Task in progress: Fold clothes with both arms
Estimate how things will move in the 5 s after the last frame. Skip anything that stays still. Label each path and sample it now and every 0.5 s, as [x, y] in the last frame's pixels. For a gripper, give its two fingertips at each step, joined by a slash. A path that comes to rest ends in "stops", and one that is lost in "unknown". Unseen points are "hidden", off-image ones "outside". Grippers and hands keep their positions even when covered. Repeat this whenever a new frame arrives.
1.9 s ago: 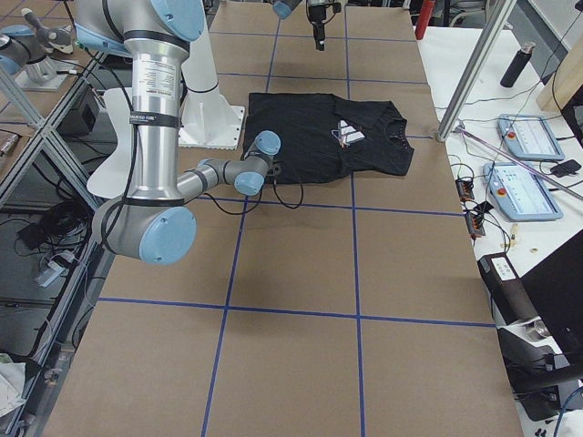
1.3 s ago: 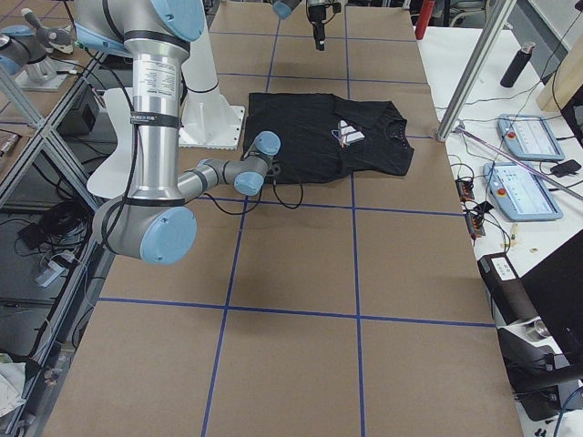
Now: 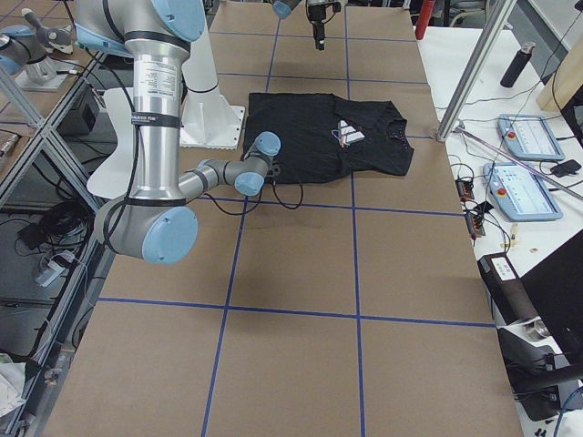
robot's left gripper: [318, 50]/[321, 52] [318, 50]/[321, 51] [318, 50]/[321, 51] [314, 52]/[317, 54] [296, 64]/[299, 66] [271, 78]/[275, 79] [260, 81]/[265, 83] [257, 84]/[262, 86] [254, 87]/[259, 90] [253, 89]/[257, 93] [249, 93]/[253, 98]
robot's right gripper: [239, 178]/[238, 187] [239, 182]/[239, 185] [240, 181]/[240, 182] [247, 171]/[247, 172] [256, 159]/[256, 160] [259, 154]/[259, 155] [261, 152]/[261, 152] stops

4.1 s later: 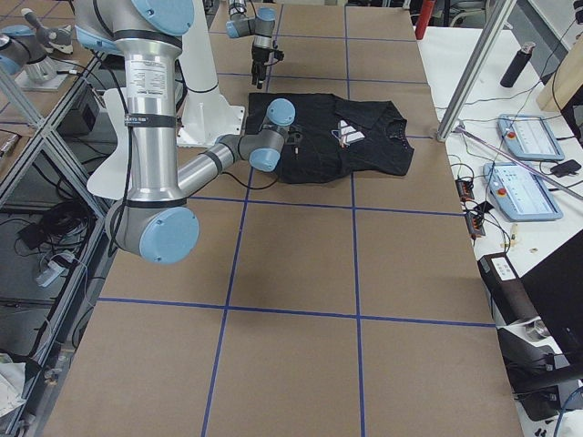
black t-shirt: [327, 136] [327, 136] [327, 136] [327, 136] [327, 136] [327, 136] [327, 136] [327, 136] [326, 135] [325, 134] [317, 129]
robot's left gripper: [254, 87]/[259, 90] [253, 90]/[257, 94] [249, 94]/[253, 98] [248, 95]/[252, 99] [248, 95]/[252, 99] [248, 96]/[252, 100] [248, 96]/[252, 100] [249, 98]/[250, 99] [251, 97]/[251, 97] [253, 89]/[253, 89] [245, 72]/[245, 72]
robot's right gripper: [264, 149]/[264, 149] [264, 149]/[264, 149] [264, 148]/[264, 149] [264, 148]/[264, 148] [265, 147]/[265, 148] [265, 148]/[265, 148] [266, 148]/[266, 148] [267, 148]/[266, 149] [267, 148]/[267, 148] [263, 141]/[263, 142] [247, 134]/[247, 135]

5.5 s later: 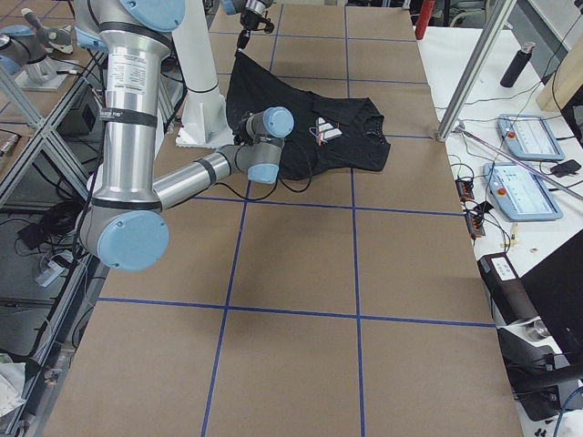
black t-shirt: [304, 125] [316, 124] [327, 123] [334, 123] [338, 123] [340, 124] [343, 125] [344, 126] [345, 128] [346, 130] [348, 133]
robot's left gripper: [237, 59]/[237, 59] [266, 56]/[266, 56] [301, 57]/[302, 57] [337, 64]/[337, 64] [352, 75]/[352, 75] [357, 74]/[358, 74] [361, 74]/[361, 74] [364, 76]/[365, 76] [364, 79]/[365, 79] [361, 80]/[367, 79] [361, 73]/[373, 72]
robot's right gripper: [236, 133]/[236, 134] [274, 134]/[274, 135] [310, 141]/[310, 141] [335, 144]/[335, 145] [358, 150]/[358, 151] [373, 152]/[373, 153] [381, 156]/[381, 156] [381, 156]/[381, 156] [378, 155]/[378, 155] [377, 155]/[376, 159] [378, 147]/[371, 167]

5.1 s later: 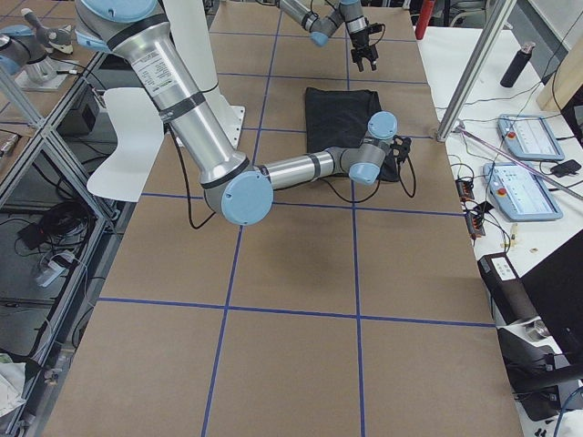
black t-shirt: [348, 133] [348, 133] [349, 134] [349, 134] [347, 134] [332, 137] [310, 141] [304, 141] [300, 142] stops
robot's left gripper: [362, 72]/[373, 71] [363, 67]/[375, 65] [359, 61]/[370, 58] [358, 60]/[370, 57] [358, 60]/[370, 57] [359, 59]/[370, 57] [358, 60]/[369, 57] [356, 60]/[368, 58] [355, 61]/[366, 59] [333, 70]/[342, 69] [316, 82]/[324, 83]
robot's right gripper: [376, 146]/[369, 167] [355, 151]/[346, 171] [332, 161]/[322, 180] [324, 161]/[316, 178] [318, 165]/[316, 168] [294, 156]/[294, 157] [252, 137]/[252, 137] [238, 129]/[237, 131] [248, 114]/[245, 132] [283, 112]/[279, 134] [299, 117]/[294, 139]

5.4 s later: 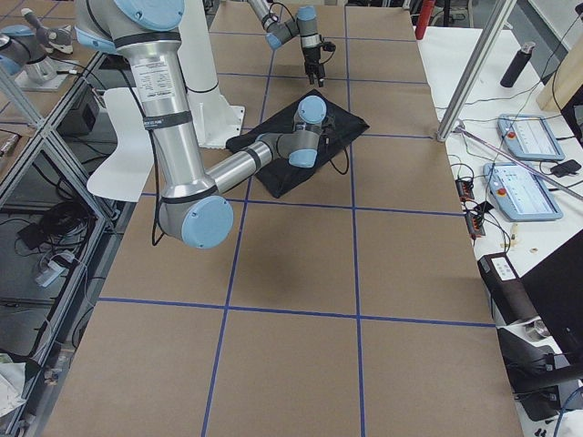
black t-shirt: [298, 142] [298, 142] [298, 142] [298, 142] [298, 142] [299, 141] [303, 137] [319, 133] [329, 131] [335, 131] [339, 130]
robot's left gripper: [312, 85]/[321, 88] [310, 89]/[318, 92] [307, 91]/[315, 95] [307, 93]/[314, 96] [309, 95]/[313, 97] [311, 96]/[311, 96] [324, 91]/[324, 91] [358, 95]/[358, 95] [380, 95]/[380, 95] [390, 98]/[390, 98] [389, 95]/[396, 98]
robot's right gripper: [301, 118]/[296, 140] [302, 119]/[296, 141] [302, 120]/[297, 142] [303, 120]/[298, 142] [304, 121]/[298, 143] [305, 123]/[299, 145] [307, 123]/[301, 145] [308, 125]/[302, 147] [309, 127]/[303, 149] stops

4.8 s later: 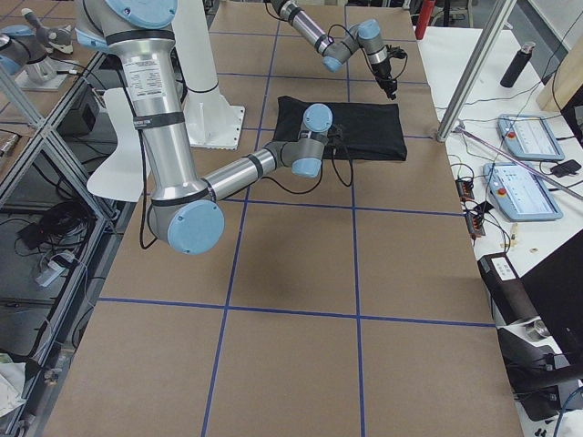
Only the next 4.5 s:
robot's left gripper: [391, 98]/[392, 99] [388, 88]/[397, 92] [372, 76]/[381, 80] [352, 62]/[360, 65] [345, 57]/[351, 60] [342, 54]/[347, 58] stops
robot's right gripper: [311, 127]/[304, 150] [315, 127]/[309, 149] [318, 120]/[311, 140] [305, 119]/[300, 137] [291, 128]/[292, 143] [288, 138]/[291, 149] [287, 143]/[291, 152] [289, 147]/[293, 153] [292, 149]/[295, 155] [291, 155]/[295, 161]

